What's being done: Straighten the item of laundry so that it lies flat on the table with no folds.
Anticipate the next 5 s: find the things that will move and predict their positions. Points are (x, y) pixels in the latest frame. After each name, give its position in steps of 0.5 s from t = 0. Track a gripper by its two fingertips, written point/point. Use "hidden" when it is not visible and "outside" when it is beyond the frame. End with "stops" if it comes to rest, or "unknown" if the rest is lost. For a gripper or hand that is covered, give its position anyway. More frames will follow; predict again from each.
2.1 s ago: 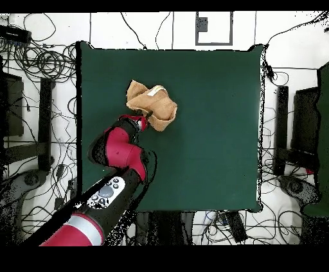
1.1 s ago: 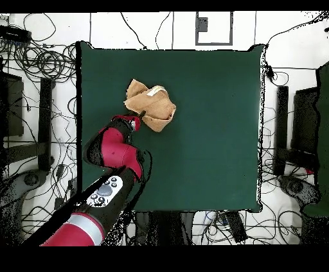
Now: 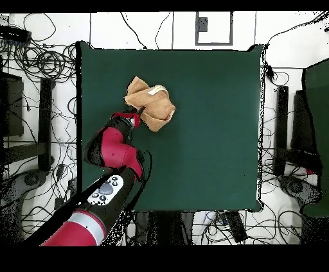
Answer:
gripper: (134, 106)/(143, 106) (134, 106)/(143, 106) (133, 104)/(142, 105) (131, 103)/(140, 103) (129, 100)/(138, 101) (126, 98)/(135, 99) (124, 98)/(134, 98) (122, 96)/(131, 97) (123, 96)/(132, 97) (124, 96)/(133, 97) (126, 96)/(135, 97)

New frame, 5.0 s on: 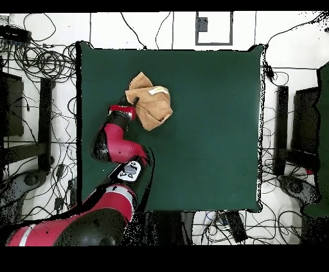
tan towel: (150, 101) (150, 101) (150, 101) (150, 101) (151, 101) (151, 101) (152, 101) (155, 100) (160, 96) (166, 91) (172, 88)
gripper: (126, 96)/(135, 97) (126, 95)/(135, 96) (126, 95)/(135, 96) (129, 95)/(133, 96) (132, 94)/(132, 94) (131, 94)/(132, 95) (132, 94)/(132, 94) (136, 94)/(136, 94) (153, 86)/(153, 86) (175, 78)/(175, 78) (192, 75)/(192, 75)

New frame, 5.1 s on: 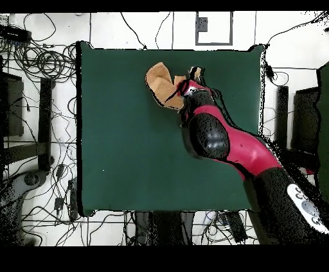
tan towel: (174, 88) (175, 87) (175, 90) (175, 92) (175, 93) (177, 93) (183, 93) (191, 94) (203, 101) (211, 103) (213, 102)
gripper: (196, 74)/(196, 74) (195, 74)/(195, 74) (191, 83)/(191, 83) (185, 90)/(185, 90) (187, 93)/(187, 93) (198, 89)/(199, 89) (211, 85)/(211, 85) (229, 85)/(229, 85) (246, 89)/(246, 89) (252, 87)/(252, 87) (254, 84)/(254, 84)

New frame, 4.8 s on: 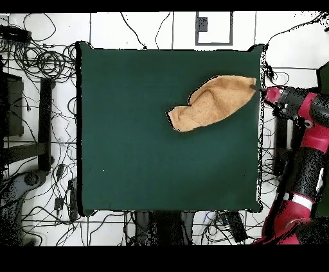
tan towel: (213, 102) (213, 103) (214, 102) (216, 100) (219, 98) (220, 98) (223, 98) (225, 100) (237, 97) (248, 92) (253, 90)
gripper: (253, 85)/(253, 85) (253, 86)/(253, 86) (254, 86)/(254, 86) (258, 84)/(258, 84) (260, 83)/(260, 83) (261, 84)/(261, 84) (266, 85)/(266, 85) (266, 90)/(266, 90) (278, 82)/(278, 82) (293, 75)/(293, 75) (297, 72)/(297, 72)

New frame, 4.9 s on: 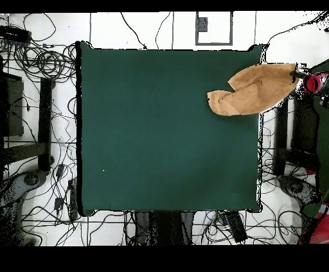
gripper: (297, 72)/(297, 72) (288, 71)/(288, 71) (274, 73)/(274, 73) (270, 77)/(272, 76) (268, 78)/(276, 75) (267, 77)/(276, 74) (270, 71)/(280, 67) (273, 63)/(285, 58) (272, 59)/(285, 54) (269, 60)/(283, 54) (264, 59)/(278, 54)

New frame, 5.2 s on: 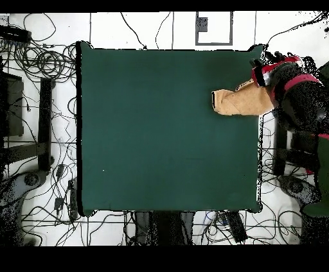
gripper: (261, 59)/(275, 53) (252, 59)/(267, 53) (241, 62)/(255, 58) (227, 68)/(240, 65) (215, 73)/(229, 70) (211, 76)/(224, 74) (206, 83)/(218, 81) (196, 94)/(207, 92) (197, 99)/(207, 97) (201, 97)/(211, 95) (205, 97)/(216, 95)

